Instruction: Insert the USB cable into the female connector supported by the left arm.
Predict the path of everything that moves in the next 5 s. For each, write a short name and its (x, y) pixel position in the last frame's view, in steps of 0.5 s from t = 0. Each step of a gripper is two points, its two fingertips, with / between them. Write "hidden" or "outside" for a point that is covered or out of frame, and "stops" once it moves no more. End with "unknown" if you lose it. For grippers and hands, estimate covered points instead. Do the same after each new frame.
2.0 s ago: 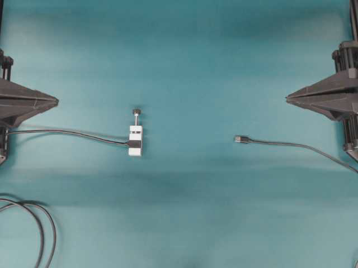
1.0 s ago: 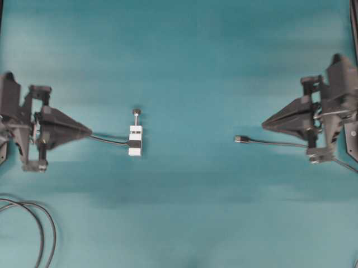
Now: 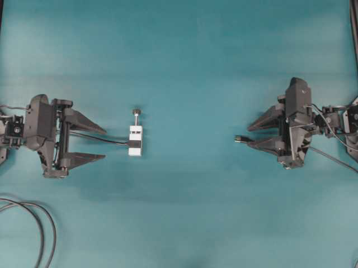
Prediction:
black USB cable plug: (242, 139) (242, 139) (243, 139) (244, 139) (244, 138) (243, 140) (241, 139) (232, 140) hidden hidden hidden
robot's left gripper: (107, 129)/(105, 159) (110, 129)/(108, 159) (114, 130)/(112, 159) (114, 130)/(112, 159) (115, 130)/(113, 159) (118, 130)/(115, 160) (124, 131)/(122, 160) (122, 130)/(121, 155) (125, 132)/(124, 155) (130, 124)/(129, 148) (130, 125)/(130, 148)
robot's right gripper: (250, 144)/(251, 123) (247, 144)/(248, 123) (247, 146)/(248, 130) (250, 147)/(250, 135) (251, 147)/(251, 136) (246, 145)/(246, 136) (244, 144)/(244, 134) (224, 149)/(223, 139) (182, 153)/(181, 143) (162, 151)/(162, 140) (152, 149)/(152, 139)

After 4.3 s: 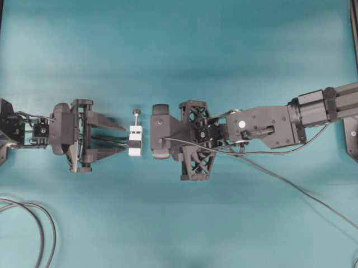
robot's left gripper: (128, 127)/(127, 151) (130, 124)/(129, 148) (132, 125)/(131, 149) (132, 126)/(132, 150) (133, 127)/(132, 151) (134, 128)/(133, 152) (136, 128)/(135, 152) (136, 128)/(136, 152) (138, 131)/(136, 155) (140, 132)/(139, 156) (143, 133)/(142, 157)
robot's right gripper: (168, 152)/(167, 142) (156, 150)/(156, 140) (148, 144)/(148, 134) (148, 148)/(148, 137) (148, 150)/(148, 140) (146, 150)/(146, 140) (146, 152)/(146, 141) (146, 153)/(146, 143) (145, 151)/(144, 141) (144, 150)/(144, 140) (141, 150)/(140, 144)

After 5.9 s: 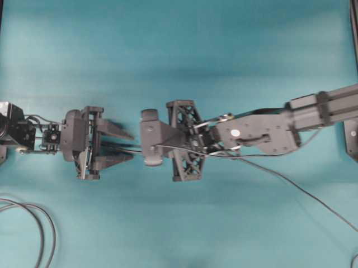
robot's left gripper: (138, 136)/(136, 159) (141, 136)/(139, 160) (146, 136)/(144, 160) (149, 136)/(147, 160) (152, 136)/(150, 160) (153, 137)/(151, 160) (153, 137)/(152, 161) (152, 137)/(150, 160) (137, 135)/(135, 159) (112, 130)/(110, 154) (88, 117)/(87, 143)
robot's right gripper: (155, 145)/(155, 143) (159, 156)/(159, 142) (167, 158)/(167, 138) (168, 153)/(168, 148) (162, 152)/(161, 147) (162, 153)/(161, 148) (157, 154)/(156, 149) (158, 153)/(157, 148) (168, 161)/(165, 135) (192, 163)/(189, 136) (217, 153)/(214, 125)

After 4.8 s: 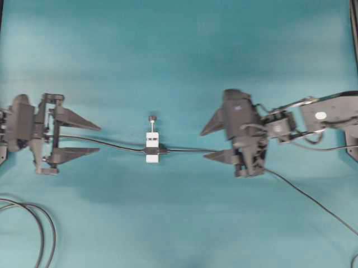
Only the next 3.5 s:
robot's left gripper: (101, 125)/(99, 151) (74, 112)/(73, 139) (49, 112)/(46, 140) (52, 115)/(49, 142) (49, 111)/(46, 139) (51, 115)/(49, 142) stops
robot's right gripper: (203, 158)/(200, 129) (233, 138)/(230, 111) (267, 124)/(265, 96) (293, 122)/(293, 94) (300, 120)/(299, 91) (300, 123)/(299, 96) stops

